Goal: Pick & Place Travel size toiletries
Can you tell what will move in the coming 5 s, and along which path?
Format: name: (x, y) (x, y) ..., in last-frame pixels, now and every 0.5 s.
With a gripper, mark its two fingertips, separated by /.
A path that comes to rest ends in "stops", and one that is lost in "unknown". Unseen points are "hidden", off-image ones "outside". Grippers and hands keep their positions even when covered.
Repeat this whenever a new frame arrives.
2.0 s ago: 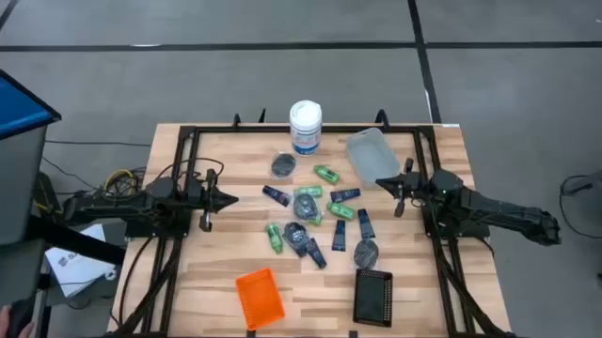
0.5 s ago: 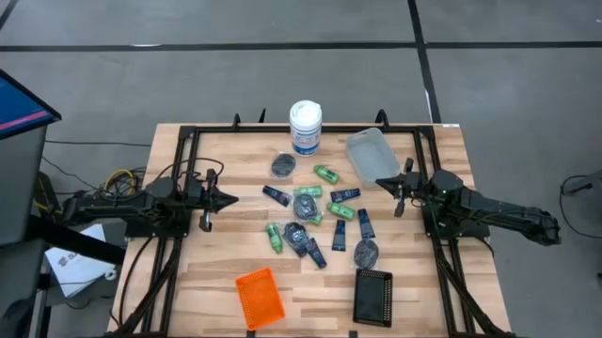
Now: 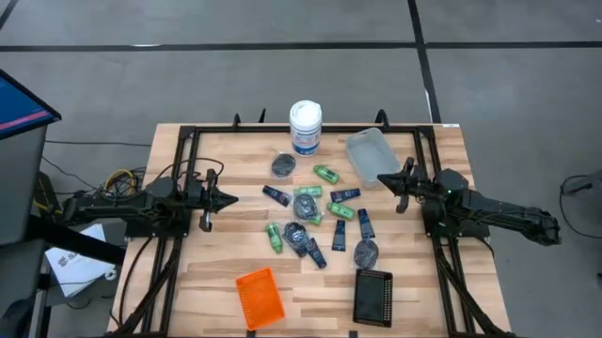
robot's right gripper: (377, 176)/(377, 176) (379, 173)/(379, 173) (377, 179)/(380, 170) (365, 188)/(373, 181) (363, 210)/(372, 202) (358, 221)/(373, 212) (358, 221)/(372, 213) (357, 226)/(371, 218) (361, 220)/(365, 217) (361, 217)/(363, 216) (360, 222)/(362, 221)

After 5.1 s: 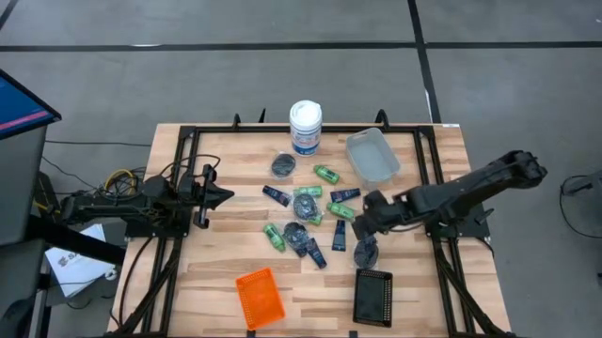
dark blue toiletry tube: (369, 236) (367, 275) hidden hidden hidden hidden hidden hidden hidden hidden hidden
robot's right gripper: (361, 229)/(362, 228) (359, 272)/(360, 271) (367, 284)/(368, 282) (373, 287)/(373, 285) (369, 287)/(370, 285) (369, 287)/(370, 283) (369, 289)/(371, 282) (368, 289)/(370, 282) (365, 292)/(367, 285) (372, 287)/(372, 287) (373, 290)/(374, 288)

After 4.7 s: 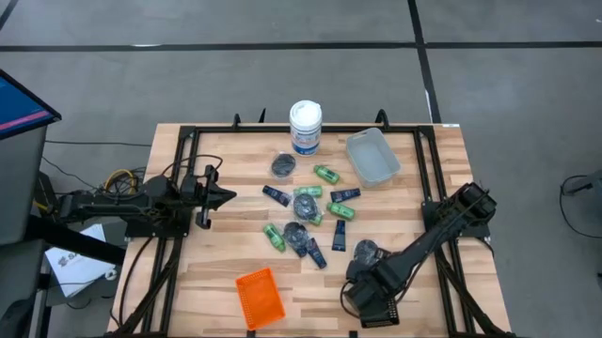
robot's right gripper: (371, 286)/(372, 284) (374, 290)/(375, 288) (374, 293)/(377, 287) (368, 285)/(368, 284) (367, 287)/(367, 287) (348, 262)/(349, 261) (335, 232)/(347, 223) (335, 232)/(348, 225) (334, 232)/(347, 227) (334, 232)/(344, 227) (334, 241)/(341, 235)

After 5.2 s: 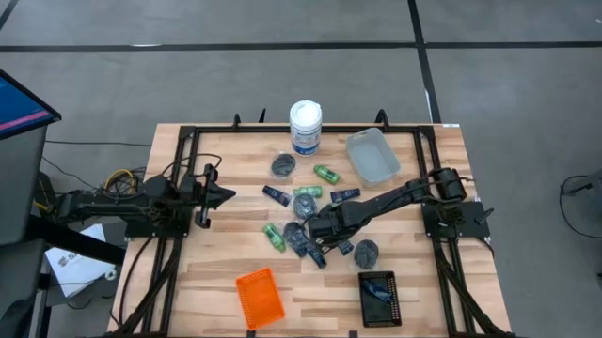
dark blue toiletry tube: (340, 240) (340, 240) (341, 250) hidden hidden hidden hidden (377, 304) stops
robot's right gripper: (334, 241)/(342, 235) (335, 237)/(338, 235) (336, 248)/(338, 246) (369, 283)/(371, 280) (370, 300)/(373, 298) (375, 307)/(377, 304) (371, 306)/(376, 299) (362, 289)/(371, 277) (321, 263)/(328, 250) (317, 258)/(326, 244) (314, 265)/(323, 251)

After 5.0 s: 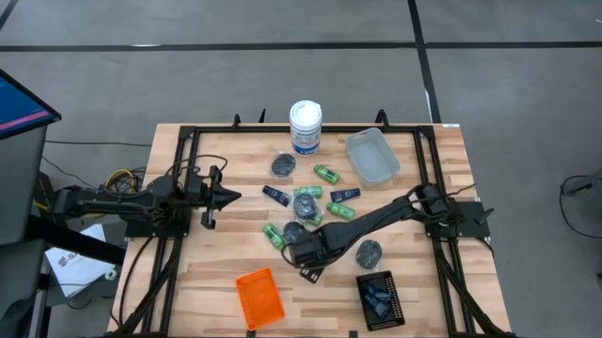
robot's left gripper: (241, 195)/(241, 195) (242, 195)/(242, 195) (238, 191)/(238, 191) (223, 183)/(223, 183) (206, 181)/(206, 181) stops
robot's right gripper: (314, 265)/(323, 251) (316, 267)/(324, 254) (324, 264)/(327, 259) (336, 270)/(340, 264) (376, 288)/(383, 283) (384, 312)/(389, 304) (383, 318)/(385, 309) (393, 321)/(393, 312) (394, 321)/(393, 312) (394, 324)/(392, 308) (391, 321)/(391, 307)

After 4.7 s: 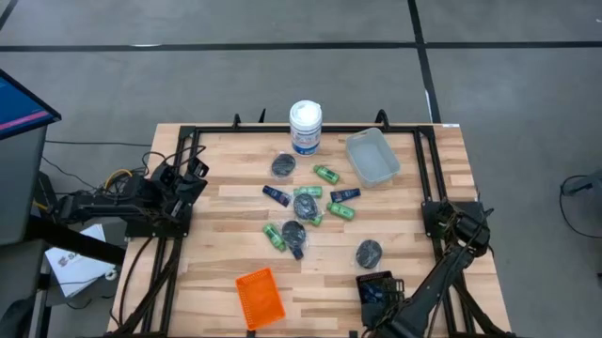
robot's right gripper: (392, 320)/(392, 305) (395, 321)/(395, 315) (390, 320)/(390, 319) (382, 311)/(382, 311) (345, 257)/(346, 252) (346, 218)/(347, 204) (347, 204)/(347, 192) (351, 199)/(351, 187) (354, 201)/(353, 192) (353, 200)/(353, 192) (358, 216)/(360, 207)

